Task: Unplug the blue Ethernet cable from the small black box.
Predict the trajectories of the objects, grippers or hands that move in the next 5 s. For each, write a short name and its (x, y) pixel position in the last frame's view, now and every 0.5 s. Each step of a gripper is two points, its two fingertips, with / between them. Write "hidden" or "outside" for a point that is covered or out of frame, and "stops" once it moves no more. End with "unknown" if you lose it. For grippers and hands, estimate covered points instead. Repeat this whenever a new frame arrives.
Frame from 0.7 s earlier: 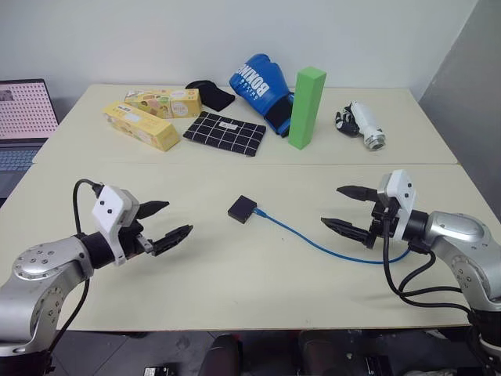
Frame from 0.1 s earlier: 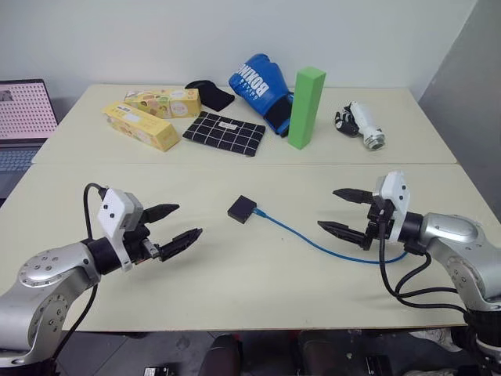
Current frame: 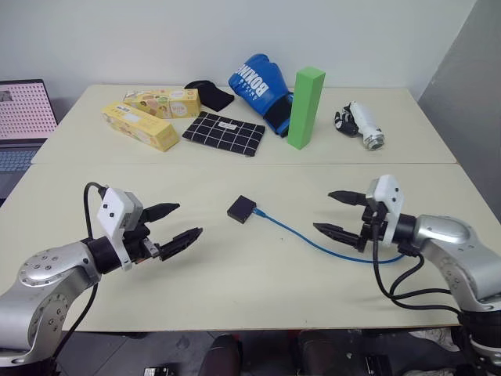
small black box: (242, 209) (242, 209) (242, 209) (244, 209) (239, 214) (227, 223) (230, 224) (239, 224) (248, 226) (249, 231) (248, 234)
blue Ethernet cable: (348, 257) (348, 257) (348, 257) (351, 255) (351, 247) (343, 239) (345, 241) (351, 244) (358, 246) (360, 251) (360, 252)
left gripper: (180, 205)/(203, 229) (181, 213)/(200, 240) (182, 220)/(196, 252) (187, 217)/(201, 243) (209, 212)/(220, 227) (226, 217)/(232, 228) (230, 219)/(234, 228) (239, 218)/(242, 228) (248, 220)/(250, 232) (249, 225)/(250, 237) (248, 227)/(249, 240)
right gripper: (328, 194)/(313, 224) (297, 200)/(285, 223) (267, 206)/(257, 222) (263, 205)/(260, 211) (259, 203)/(258, 209) (247, 206)/(248, 214) (255, 210)/(258, 226) (268, 210)/(270, 232) (272, 208)/(268, 228) (267, 214)/(263, 233) (265, 221)/(261, 233)

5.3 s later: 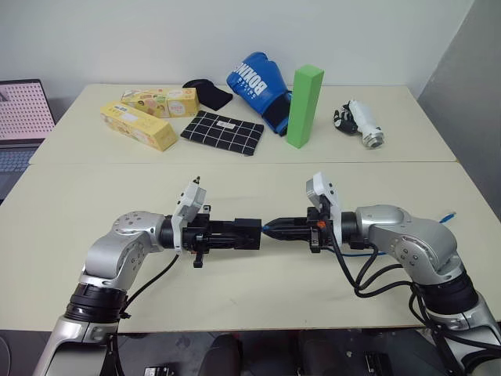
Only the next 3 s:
small black box: (247, 234) (240, 232) (229, 229) (229, 228) (173, 182) (160, 189) (160, 189)
blue Ethernet cable: (360, 254) (364, 256) (371, 255) (374, 244) stops
left gripper: (248, 227)/(249, 240) (241, 226)/(242, 238) (229, 223)/(232, 234) (229, 222)/(233, 233) (170, 176)/(180, 183) (156, 185)/(168, 190) (147, 213)/(168, 220)
right gripper: (265, 226)/(262, 231) (275, 219)/(273, 224) (294, 200)/(292, 204) (303, 179)/(300, 183) (276, 177)/(263, 206) (265, 181)/(253, 211) (284, 187)/(269, 213)

